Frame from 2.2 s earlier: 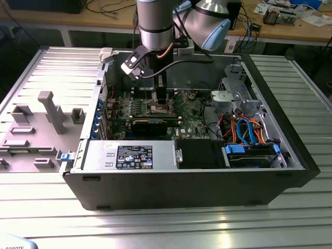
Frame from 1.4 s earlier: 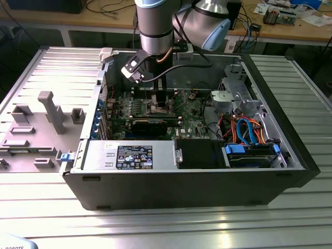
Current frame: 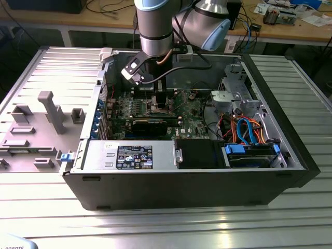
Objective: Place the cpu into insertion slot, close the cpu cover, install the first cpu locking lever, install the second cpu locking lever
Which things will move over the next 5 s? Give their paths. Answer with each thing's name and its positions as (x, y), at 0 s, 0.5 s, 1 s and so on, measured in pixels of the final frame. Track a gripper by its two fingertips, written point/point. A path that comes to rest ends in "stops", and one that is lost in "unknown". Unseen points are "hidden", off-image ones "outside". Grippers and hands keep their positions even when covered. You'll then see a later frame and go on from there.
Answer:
gripper: (162, 107)/(161, 97) (162, 107)/(161, 97) (162, 107)/(161, 97) (162, 107)/(161, 97) (161, 108)/(160, 98) (161, 110)/(160, 100) (160, 113)/(159, 103) stops

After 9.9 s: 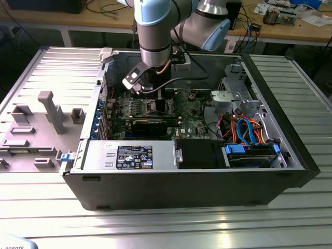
gripper: (161, 114)/(160, 102) (161, 114)/(160, 103) (161, 113)/(160, 103) (161, 114)/(160, 102) (161, 112)/(160, 101) (161, 109)/(160, 98) (161, 106)/(161, 100) (161, 103)/(161, 103) stops

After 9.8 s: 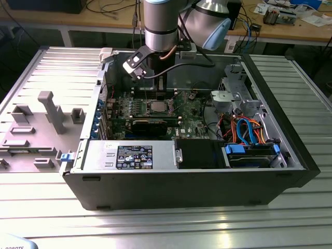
gripper: (160, 99)/(160, 99) (160, 97)/(160, 97) (161, 95)/(161, 95) (161, 93)/(161, 93) (159, 93)/(159, 93) (159, 93)/(159, 93) (159, 92)/(159, 92) stops

